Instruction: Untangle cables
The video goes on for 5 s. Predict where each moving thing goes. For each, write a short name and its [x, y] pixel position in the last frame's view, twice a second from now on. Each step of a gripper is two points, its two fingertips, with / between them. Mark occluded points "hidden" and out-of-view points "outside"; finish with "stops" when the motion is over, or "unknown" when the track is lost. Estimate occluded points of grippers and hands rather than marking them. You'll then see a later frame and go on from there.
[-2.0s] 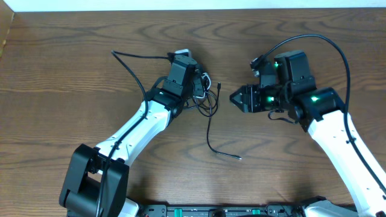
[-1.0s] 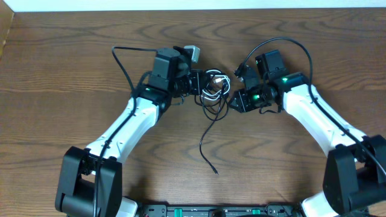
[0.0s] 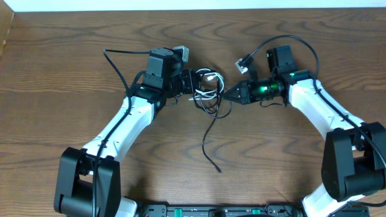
black cable: [211, 106] [199, 104] [207, 105] [209, 104] [209, 104] [209, 101] [208, 96] [209, 89] [209, 93] [204, 99] [210, 97]
white cable: [209, 86] [197, 81] [209, 84] [210, 83] [210, 83] [211, 80] [213, 75] [217, 68] [211, 69] [206, 77] [214, 76]
robot's left gripper: [199, 77]/[200, 77] [191, 73]/[192, 73] [204, 75]/[205, 75] [204, 74]/[205, 74] [205, 75]/[206, 75] [203, 73]/[203, 73] [203, 67]/[204, 67] [215, 56]/[215, 56] [201, 58]/[202, 58] [200, 67]/[201, 67] [208, 62]/[209, 62]
robot's right gripper: [224, 97]/[224, 97] [222, 109]/[222, 109] [227, 101]/[233, 100] [222, 106]/[226, 105] [220, 106]/[221, 106] [214, 103]/[214, 103] [213, 111]/[213, 111] [211, 105]/[211, 105] [222, 124]/[222, 124] [233, 106]/[244, 105] [229, 84]/[239, 82]

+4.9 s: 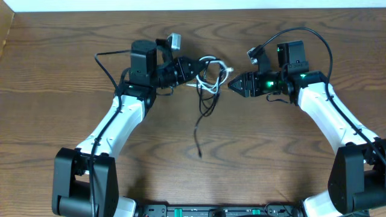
black cable: [207, 96] [221, 101] [230, 103] [233, 101] [230, 101] [226, 95] [227, 90] [229, 94] [231, 97] stops
white cable: [212, 75] [224, 81] [233, 83] [237, 81] [235, 80] stops
robot's left gripper: [205, 65]/[205, 64] [225, 73]/[226, 73] [207, 76]/[215, 74] [219, 93]/[227, 97] [216, 89]/[221, 92] [198, 74]/[206, 76] [193, 65]/[207, 67] [194, 74]/[207, 74] [213, 87]/[223, 88] [217, 100]/[225, 101] [218, 89]/[230, 90]
robot's right gripper: [229, 85]/[239, 83] [230, 80]/[236, 78] [244, 79]/[244, 79] [243, 79]/[243, 79] [241, 79]/[241, 79] stops

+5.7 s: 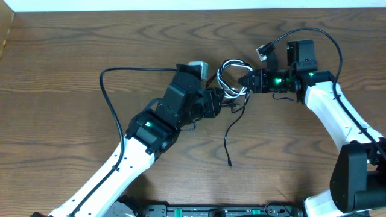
black cable: [230, 97] [232, 97] [231, 96] [232, 97] [228, 99] [219, 103] [213, 106] [208, 107] [203, 104] stops
white cable: [233, 80] [234, 80] [233, 80] [233, 80] [232, 83] [230, 88] [228, 95] [222, 101] [214, 99] [215, 94] [216, 93]
robot's left gripper: [211, 92]/[224, 92] [215, 85]/[228, 85] [214, 87]/[224, 86] [212, 84]/[225, 83] [215, 81]/[228, 79] [221, 81]/[222, 81] [219, 87]/[220, 88] [215, 85]/[216, 85] [211, 83]/[212, 83] [208, 78]/[209, 79] [209, 83]/[210, 83]
robot's right gripper: [240, 81]/[240, 81] [240, 81]/[240, 81] [240, 81]/[240, 81] [240, 81]/[240, 81] [239, 81]/[239, 81] [234, 83]/[238, 83] [233, 83]/[237, 82] [226, 93]/[226, 93] [227, 102]/[227, 102] [226, 106]/[229, 103] [230, 93]/[237, 85]

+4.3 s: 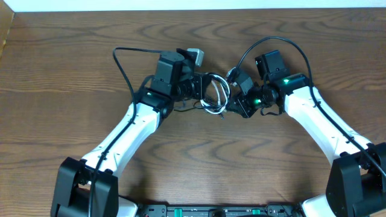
black cable: [202, 102] [202, 103] [204, 106] [204, 107] [204, 107] [201, 108] [202, 106] [205, 104] [210, 103] [217, 109] [220, 113]
white cable: [215, 95] [215, 92] [218, 94] [217, 93] [216, 93] [213, 95] [213, 90] [215, 86] [220, 87] [229, 95] [234, 100]
robot's left gripper: [211, 79]/[212, 80] [208, 80]/[209, 80] [212, 85]/[213, 85] [207, 83]/[208, 82] [209, 84]/[210, 84] [210, 83]/[210, 83] [210, 82]/[210, 82] [210, 81]/[211, 81] [215, 82]/[216, 83] [231, 99]/[232, 99] [232, 97]/[233, 98]
robot's right gripper: [226, 107]/[228, 105] [228, 94]/[238, 82] [228, 92]/[235, 85] [229, 103]/[235, 97] [227, 100]/[233, 96] [227, 99]/[227, 99] [226, 107]/[226, 107] [242, 103]/[243, 103] [249, 84]/[258, 79] [247, 79]/[256, 74] [244, 85]/[253, 81]

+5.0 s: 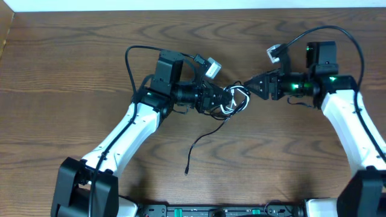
black cable: [220, 113] [217, 113] [215, 112] [208, 113] [205, 112] [209, 107] [212, 103] [213, 104] [213, 104] [213, 107] [212, 107]
white cable: [234, 100] [230, 97] [227, 96] [223, 98] [221, 96] [222, 90] [224, 86] [224, 86] [224, 86] [223, 91] [223, 91]
robot's left gripper: [232, 97]/[233, 98] [233, 96]/[233, 97] [232, 95]/[233, 96] [232, 95]/[232, 96] [231, 95]/[232, 96] [229, 91]/[230, 91] [224, 74]/[225, 74] [223, 73]/[224, 73] [226, 75]/[226, 75] [227, 84]/[228, 84] [222, 89]/[223, 89]
robot's right gripper: [244, 85]/[253, 81] [240, 87]/[243, 88] [235, 81]/[238, 85] [229, 86]/[230, 87] [235, 95]/[235, 95] [243, 97]/[244, 98] [230, 84]/[234, 86] [227, 75]/[229, 79] [223, 74]/[224, 77] [233, 85]/[233, 85] [245, 86]/[249, 91]

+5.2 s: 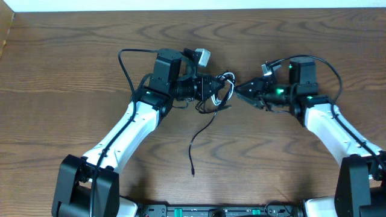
black cable: [212, 106] [215, 105] [213, 107] [210, 109] [210, 109] [212, 108] [220, 104] [214, 107] [202, 110] [205, 110] [206, 110]
white cable: [223, 89] [224, 89] [222, 90] [221, 91] [221, 96] [223, 96] [222, 93] [213, 97] [205, 98] [209, 98] [212, 98]
robot's left gripper: [224, 83]/[225, 83] [226, 82]/[226, 82] [225, 82]/[226, 82] [226, 82]/[226, 82] [227, 82]/[227, 82] [224, 83]/[224, 83] [211, 89]/[211, 89] [206, 93]/[206, 94] [206, 92]/[207, 93] [214, 95]/[215, 95] [209, 96]/[210, 96]
robot's right gripper: [233, 89]/[236, 94] [224, 82]/[226, 88] [220, 76]/[222, 82] [217, 83]/[219, 88] [217, 90]/[217, 90] [225, 93]/[225, 93] [250, 89]/[250, 89] [276, 83]/[276, 83] [251, 96]/[257, 107] [225, 95]/[230, 105] [235, 96]/[235, 96]

